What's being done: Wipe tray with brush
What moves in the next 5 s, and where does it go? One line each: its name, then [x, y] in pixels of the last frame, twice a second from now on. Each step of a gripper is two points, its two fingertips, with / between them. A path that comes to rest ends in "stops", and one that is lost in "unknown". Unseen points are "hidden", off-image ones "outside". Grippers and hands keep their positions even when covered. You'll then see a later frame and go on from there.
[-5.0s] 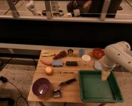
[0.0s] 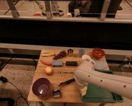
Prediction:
robot's right gripper: [83, 93]/[74, 78] [81, 94]/[73, 79] [79, 93]/[71, 79] [77, 94]/[69, 79] [76, 94]/[68, 80] [73, 90]/[65, 77] [72, 90]/[64, 77] [72, 90]/[65, 77] [72, 90]/[64, 77] [70, 89]/[63, 77] [68, 89]/[61, 76]

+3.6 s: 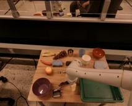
black-handled brush: [62, 87] [62, 87] [62, 87] [63, 87] [64, 86] [66, 86] [67, 85] [69, 84] [71, 84] [72, 83] [74, 82]
robot's right gripper: [72, 90]/[65, 77] [71, 90]/[64, 77] [70, 89]/[62, 77] [68, 89]/[61, 77] [69, 89]/[62, 77] [69, 88]/[63, 79] [68, 87]/[65, 81] [67, 84]/[66, 83] [68, 83]/[67, 81] [71, 80]/[70, 79] [76, 78]/[75, 77]

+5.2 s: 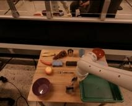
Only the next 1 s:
black-handled brush: [75, 82] [80, 82] [79, 81]
robot's right gripper: [77, 78]/[77, 76] [84, 78]/[83, 76] [83, 81]/[81, 73]

